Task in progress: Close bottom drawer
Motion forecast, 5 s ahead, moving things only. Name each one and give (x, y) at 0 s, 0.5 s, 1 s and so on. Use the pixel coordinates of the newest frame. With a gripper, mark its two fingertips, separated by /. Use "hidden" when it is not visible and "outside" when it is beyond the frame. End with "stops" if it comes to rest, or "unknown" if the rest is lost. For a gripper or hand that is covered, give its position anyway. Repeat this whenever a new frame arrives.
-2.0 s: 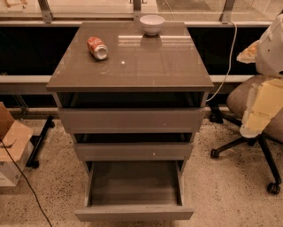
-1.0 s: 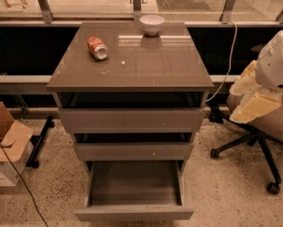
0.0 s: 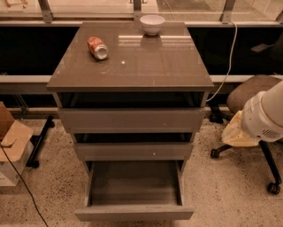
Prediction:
robot gripper with yellow fingers: (222, 136)/(223, 141) (219, 143)/(220, 148) (216, 150)/(217, 155) (211, 158)/(213, 163) (203, 167)/(204, 173) (196, 175)/(197, 181) (192, 181)/(194, 188) (188, 188)/(190, 194) (182, 196)/(184, 201) (178, 203)/(180, 207) (176, 206)/(178, 211)

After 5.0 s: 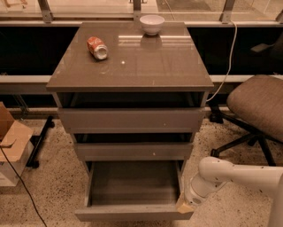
gray bottom drawer: (134, 190) (134, 190) (134, 190) (134, 190) (134, 190) (134, 190) (134, 190) (134, 185) (134, 184) (134, 182) (134, 178)
robot gripper with yellow fingers: (176, 206)/(178, 211) (177, 209)/(179, 213) (178, 215)/(180, 219) (176, 216)/(178, 220) (175, 217)/(177, 221) (174, 217)/(175, 221) (173, 215)/(175, 219) (171, 212)/(173, 215) (170, 210)/(172, 213) (169, 208)/(171, 211) (168, 202)/(170, 205)

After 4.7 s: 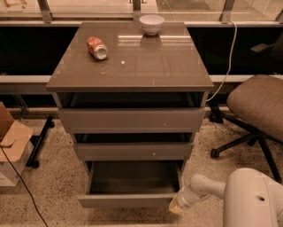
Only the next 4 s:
gray bottom drawer: (134, 181) (134, 177) (134, 172) (134, 171) (134, 169) (134, 168) (134, 168) (134, 167) (134, 164)
robot gripper with yellow fingers: (169, 207)/(171, 211) (168, 199)/(169, 202) (166, 191)/(168, 194) (166, 190)/(167, 193) (165, 188)/(166, 191) (165, 184)/(166, 187) (164, 184)/(165, 188) (165, 182)/(165, 192) (168, 173)/(166, 204)

